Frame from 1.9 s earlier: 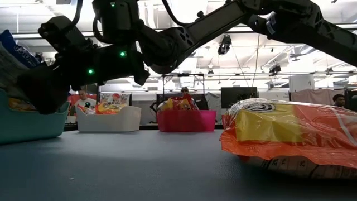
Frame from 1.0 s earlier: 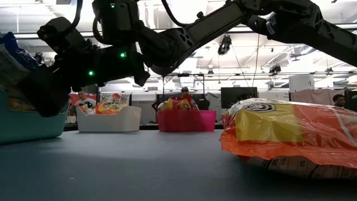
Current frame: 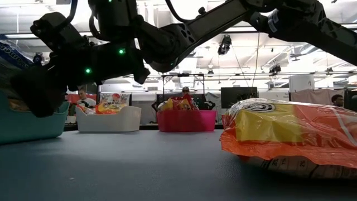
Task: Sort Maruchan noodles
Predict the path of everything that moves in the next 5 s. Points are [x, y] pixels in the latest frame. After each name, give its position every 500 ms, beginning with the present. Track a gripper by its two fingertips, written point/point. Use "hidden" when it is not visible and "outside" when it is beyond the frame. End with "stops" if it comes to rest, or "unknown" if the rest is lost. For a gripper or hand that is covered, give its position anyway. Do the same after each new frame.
blue noodle packet: [13, 75] [13, 75] [16, 77] [18, 78] [20, 78] [21, 78] [21, 78] [21, 77] [20, 76] [19, 78] [19, 80]
robot's left gripper: outside outside outside outside outside outside outside outside outside outside [45, 49]/[44, 50]
robot's right gripper: [14, 77]/[24, 71] [11, 77]/[26, 70] outside/[20, 56] outside/[11, 50] [19, 43]/[36, 36] [70, 78]/[70, 78] [66, 84]/[66, 84] [52, 87]/[52, 87] [49, 79]/[49, 79] stops

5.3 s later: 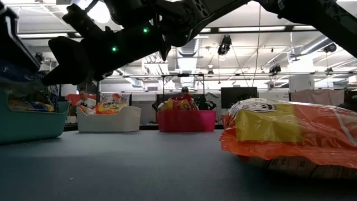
blue noodle packet: [18, 82] [21, 91] [23, 92] stops
robot's left gripper: [38, 67]/[38, 68] [18, 79]/[17, 80] [22, 61]/[21, 62] outside [80, 1]/[80, 1] [102, 12]/[102, 13] [113, 33]/[114, 35] [119, 47]/[120, 49] [129, 51]/[129, 52] [133, 47]/[133, 49] [133, 43]/[133, 44]
robot's right gripper: [48, 78]/[48, 78] [53, 81]/[53, 81] [70, 81]/[70, 81] [105, 75]/[105, 75] [159, 58]/[159, 58] [213, 79]/[213, 79] [272, 114]/[273, 114] [283, 120]/[283, 120] [258, 132]/[258, 132] [268, 107]/[268, 107] [306, 113]/[306, 113]

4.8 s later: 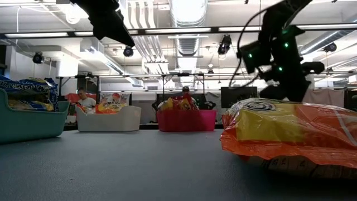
red noodle packet: hidden hidden [240, 125] [238, 126] [238, 126] [239, 125] [239, 122] [240, 117] stops
robot's left gripper: [133, 43]/[133, 44] [133, 43]/[134, 44] [138, 45]/[138, 46] [168, 79]/[168, 80] [203, 86]/[204, 87] [221, 108]/[222, 108] [215, 125]/[216, 126] [210, 131]/[211, 133] stops
robot's right gripper: [297, 106]/[297, 106] [293, 126]/[293, 126] [223, 113]/[223, 113] [247, 110]/[247, 110] [258, 107]/[258, 107] [259, 98]/[259, 98] [257, 101]/[268, 110] [245, 108]/[260, 121] [244, 94]/[258, 108] [228, 101]/[241, 119] [229, 111]/[240, 124]

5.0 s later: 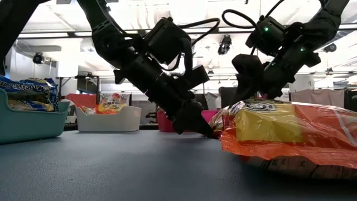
red noodle packet: [241, 117] [240, 111] [228, 102] [219, 80] [212, 84] [206, 88] [203, 95] [203, 103] [203, 108] stops
robot's left gripper: [211, 130]/[212, 132] [212, 128]/[213, 129] [191, 100]/[192, 101] [165, 55]/[165, 56] [161, 49]/[162, 49] [155, 52]/[156, 53] [154, 55]/[155, 56] stops
robot's right gripper: [229, 111]/[240, 124] [230, 107]/[235, 115] [224, 95]/[229, 102] [215, 74]/[220, 79] [210, 62]/[214, 65] [202, 85]/[207, 86] [200, 93]/[205, 94] [200, 103]/[205, 103] [198, 106]/[204, 106] [198, 95]/[206, 95] [200, 95]/[202, 95]

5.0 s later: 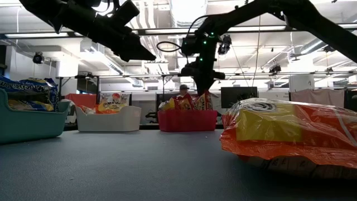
orange noodle packet: [298, 138] [298, 138] [298, 138] [298, 138] [298, 138] [292, 137] [258, 133] [224, 130] [196, 127] stops
robot's left gripper: [153, 57]/[154, 57] [153, 57]/[154, 58] [155, 51]/[156, 51] [157, 32]/[158, 32] [152, 16]/[152, 15] [153, 11]/[153, 10] [153, 11]/[153, 10] [153, 10]/[153, 9] [152, 21]/[151, 19] [172, 95]/[171, 96] [170, 111]/[170, 113]
robot's right gripper: [200, 95]/[202, 95] [205, 100]/[205, 100] [205, 86]/[205, 86] [201, 56]/[201, 56] [189, 10]/[189, 11] [245, 24]/[245, 25] [292, 77]/[292, 78] [213, 105]/[213, 105] [215, 81]/[215, 81] [227, 96]/[228, 96] [229, 106]/[230, 107]

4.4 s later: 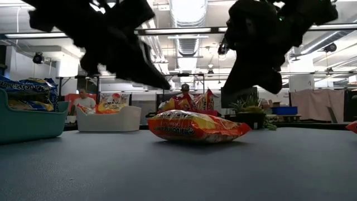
orange noodle packet: [196, 127] [198, 127] [200, 128] [202, 127] [200, 125] [198, 123] [195, 116] [191, 102] [187, 88] [181, 79] [164, 64]
robot's left gripper: [169, 82]/[168, 83] [171, 110]/[170, 111] [168, 115]/[168, 116] [169, 111]/[169, 112] [176, 107]/[176, 108] [172, 122]/[172, 123] [169, 126]/[169, 127] [168, 119]/[168, 120] [155, 73]/[154, 74] [137, 37]/[137, 38] [122, 53]/[123, 54]
robot's right gripper: [224, 92]/[224, 93] [232, 107]/[232, 108] [227, 106]/[227, 106] [222, 101]/[228, 109] [220, 109]/[234, 126] [202, 115]/[215, 134] [187, 107]/[197, 128] [190, 114]/[195, 124] [184, 86]/[188, 95] [178, 74]/[182, 81] [163, 59]/[167, 64]

